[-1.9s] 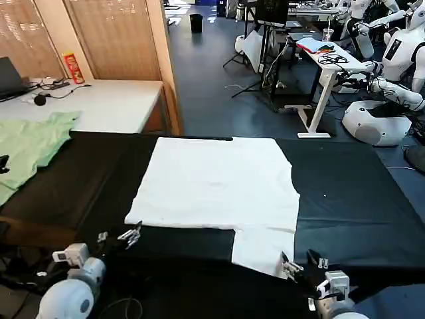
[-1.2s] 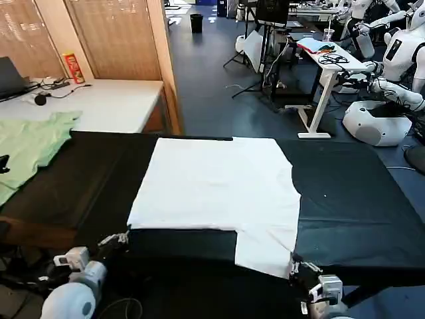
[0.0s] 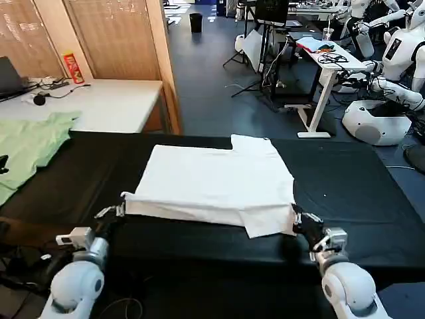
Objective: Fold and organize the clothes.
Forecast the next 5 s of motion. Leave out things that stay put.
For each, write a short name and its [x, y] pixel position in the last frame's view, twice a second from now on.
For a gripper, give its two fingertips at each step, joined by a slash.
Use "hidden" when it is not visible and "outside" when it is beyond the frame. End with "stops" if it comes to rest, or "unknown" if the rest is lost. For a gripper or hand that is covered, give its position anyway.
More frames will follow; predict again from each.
white T-shirt: [218, 184] [216, 180] [216, 179] [216, 179] [216, 179] [212, 189] [209, 205] [207, 211] stops
robot's left gripper: [126, 195]/[126, 195] [130, 185]/[130, 185] [122, 189]/[143, 188] [120, 201]/[141, 200] [132, 204]/[132, 204] [125, 214]/[125, 214] [104, 240]/[128, 243] [91, 235]/[118, 236] [108, 177]/[131, 176] [133, 164]/[152, 163] [136, 168]/[154, 166]
robot's right gripper: [292, 196]/[292, 196] [283, 181]/[283, 181] [276, 193]/[297, 189] [280, 212]/[298, 208] [288, 213]/[289, 212] [294, 231]/[295, 231] [284, 251]/[308, 246] [286, 231]/[311, 225] [285, 168]/[307, 165] [267, 157]/[285, 155] [261, 159]/[279, 157]

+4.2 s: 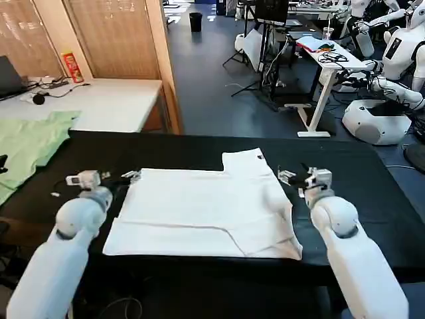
white T-shirt: [207, 211] [207, 211] [207, 211] [207, 210] [207, 207] [208, 201] [207, 209] [208, 216] stops
robot's left gripper: [121, 168]/[142, 167] [134, 167]/[153, 165] [137, 168]/[153, 166] [145, 169]/[149, 168] [143, 167]/[147, 167] [141, 156]/[145, 156] [132, 170]/[136, 170] [127, 189]/[132, 189] [125, 204]/[129, 205] [110, 212]/[133, 215] [118, 188]/[139, 186]
robot's right gripper: [277, 161]/[297, 158] [262, 156]/[280, 154] [261, 160]/[278, 159] [267, 162]/[269, 162] [269, 158]/[269, 158] [277, 148]/[277, 148] [288, 175]/[288, 175] [284, 204]/[284, 204] [284, 211]/[284, 211] [279, 204]/[300, 198] [278, 178]/[299, 175]

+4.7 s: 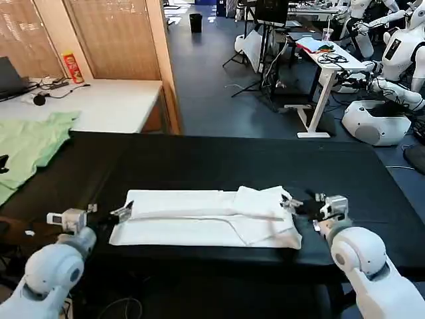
white T-shirt: [208, 219] [208, 218] [209, 216] [209, 215] [209, 215] [209, 215] [209, 215] [206, 214] [175, 210] [165, 208] [180, 209]
robot's left gripper: [111, 202]/[134, 204] [122, 188]/[142, 184] [132, 192]/[135, 191] [137, 187]/[137, 187] [128, 182]/[148, 182] [116, 190]/[137, 188] [122, 203]/[140, 202] [135, 207]/[136, 207] [115, 197]/[115, 197] [102, 193]/[102, 193] [180, 189]/[180, 189]
robot's right gripper: [283, 190]/[305, 185] [274, 179]/[294, 177] [272, 184]/[284, 184] [284, 183]/[285, 183] [277, 183]/[297, 183] [277, 184]/[299, 183] [277, 184]/[299, 183] [276, 182]/[298, 181] [279, 181]/[302, 180] [280, 184]/[302, 183] [288, 189]/[311, 188]

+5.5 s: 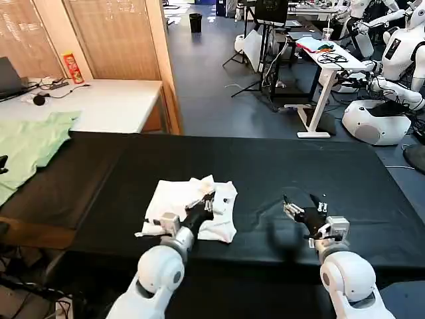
white T-shirt: [191, 210] [192, 210] [192, 209] [192, 209] [192, 209] [194, 210] [195, 211] [195, 211] [194, 211] [159, 204] [114, 189]
robot's left gripper: [214, 193]/[214, 193] [214, 199]/[235, 200] [196, 179]/[218, 181] [162, 186]/[185, 188] [159, 190]/[182, 193] [158, 191]/[181, 193] [155, 193]/[176, 191] [149, 200]/[166, 194] [161, 202]/[161, 202] [148, 195]/[148, 195] [84, 164]/[84, 164]
robot's right gripper: [286, 191]/[309, 190] [278, 192]/[300, 189] [246, 192]/[267, 187] [218, 213]/[238, 204] [214, 224]/[225, 219] [229, 221]/[230, 221] [228, 221]/[250, 214] [231, 216]/[254, 210] [232, 213]/[255, 207] [239, 214]/[262, 207] [243, 212]/[266, 207]

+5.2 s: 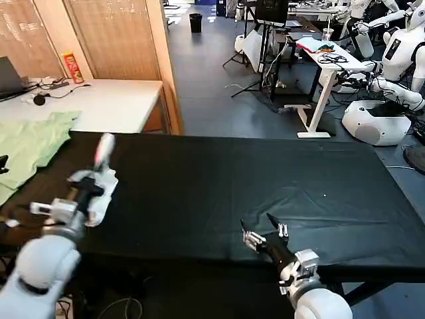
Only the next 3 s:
white T-shirt: [99, 182] [164, 208] [164, 209] [165, 208] [174, 208] [193, 209] [212, 210]
robot's left gripper: [84, 154]/[84, 154] [165, 183]/[188, 188] [187, 183]/[210, 190] [177, 186]/[201, 192] [172, 186]/[196, 192] [164, 188]/[188, 193] [150, 197]/[173, 199]
robot's right gripper: [243, 214]/[266, 209] [242, 220]/[265, 214] [223, 219]/[245, 215] [204, 217]/[212, 216] [209, 216]/[210, 216] [242, 207]/[261, 204] [260, 202]/[283, 196]

